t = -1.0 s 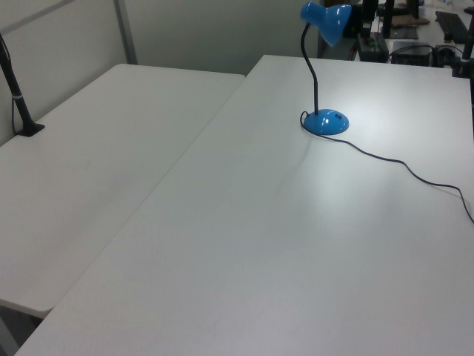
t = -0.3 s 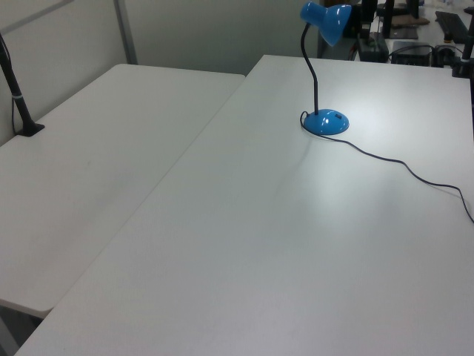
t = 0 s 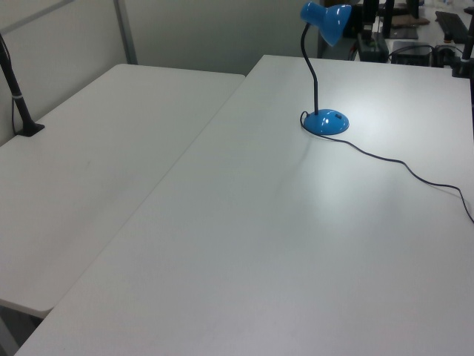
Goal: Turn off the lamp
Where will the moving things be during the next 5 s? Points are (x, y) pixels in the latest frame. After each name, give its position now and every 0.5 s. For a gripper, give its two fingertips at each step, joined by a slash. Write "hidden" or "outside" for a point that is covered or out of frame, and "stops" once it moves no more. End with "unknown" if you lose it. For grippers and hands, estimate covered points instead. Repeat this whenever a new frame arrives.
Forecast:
gripper: (369, 27)/(367, 40) (382, 46)/(391, 58) (373, 83)/(377, 93) (364, 102)/(364, 102) (352, 105)/(352, 105) (346, 111)/(346, 112) (345, 114)/(345, 114) (343, 115)/(343, 115) (343, 117)/(343, 117) (349, 123)/(349, 124) (389, 91)/(389, 95)

